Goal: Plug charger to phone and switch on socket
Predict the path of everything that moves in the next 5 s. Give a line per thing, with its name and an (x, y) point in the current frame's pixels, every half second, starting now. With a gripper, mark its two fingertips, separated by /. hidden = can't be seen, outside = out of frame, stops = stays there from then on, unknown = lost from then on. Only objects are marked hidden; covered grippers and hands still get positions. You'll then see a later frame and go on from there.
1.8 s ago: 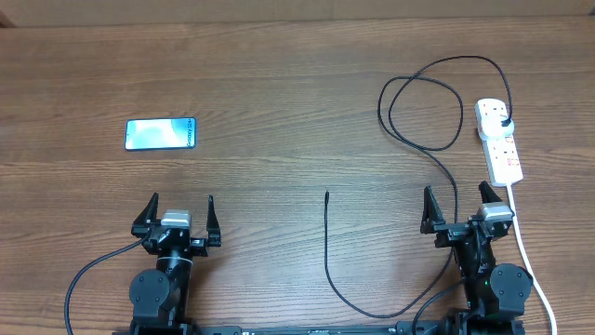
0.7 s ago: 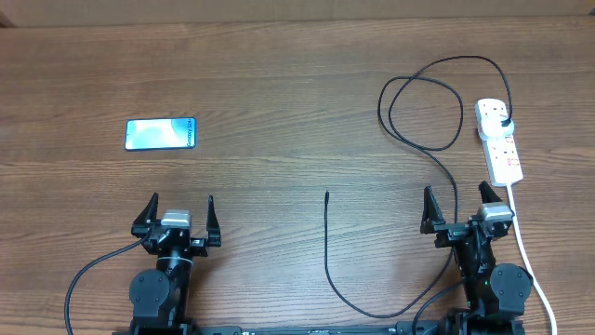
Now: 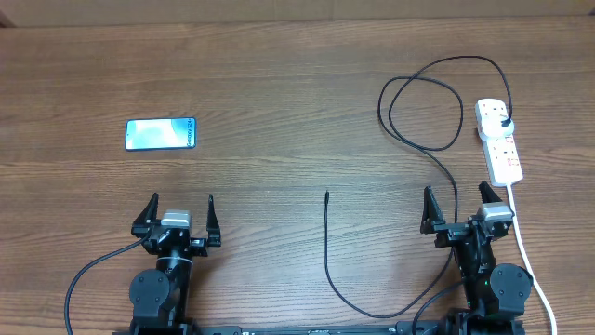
robot's left gripper: (158, 196)/(210, 198) (158, 196)/(210, 198) (158, 196)/(210, 198) (158, 196)/(210, 198) (157, 197)/(208, 198) (135, 188)/(191, 184) (125, 140)/(180, 128) (154, 133)/(204, 124) (134, 133)/(178, 104) (119, 138)/(151, 93) (129, 154)/(153, 105)

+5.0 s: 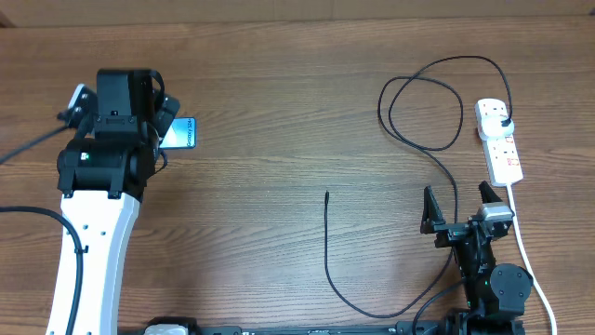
robot's left gripper: (129, 154)/(153, 105) (134, 165)/(145, 113) (144, 161)/(142, 111) (143, 153)/(140, 107) (143, 144)/(140, 102) (148, 147)/(146, 107) (153, 153)/(151, 115) (158, 146)/(156, 108) (161, 152)/(160, 116) (161, 153)/(160, 117) (162, 156)/(161, 122)

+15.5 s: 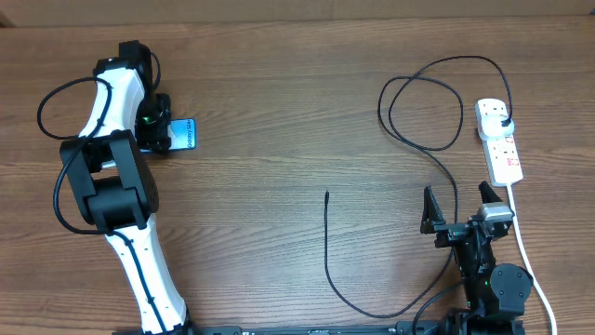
blue-screen smartphone: (161, 135) (164, 136) (163, 134) (159, 124) (159, 111) (167, 98) (185, 92) (209, 88) (238, 87) (267, 90) (284, 91)
robot's left gripper: (166, 151)/(165, 125) (168, 152)/(168, 126) (168, 151)/(167, 126) (161, 139)/(162, 113) (160, 125)/(161, 97) (167, 113)/(172, 84) (182, 106)/(192, 78) (205, 99)/(219, 73) (234, 99)/(251, 75) (265, 102)/(284, 78) (281, 102)/(298, 76)

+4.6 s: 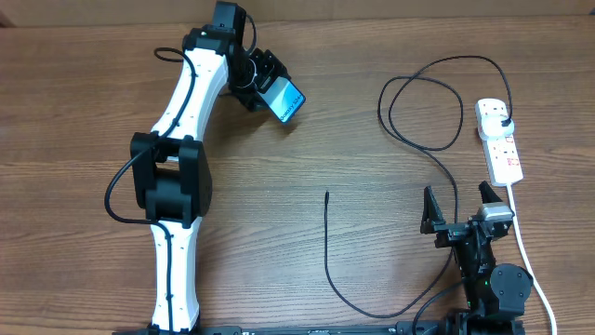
blue-screen smartphone: (273, 91) (287, 91) (297, 90) (299, 87) (301, 83) stops
robot's left gripper: (269, 102)/(288, 78) (284, 101)/(300, 75) (296, 100)/(309, 70) (301, 98)/(311, 66) (300, 93)/(307, 60) stops

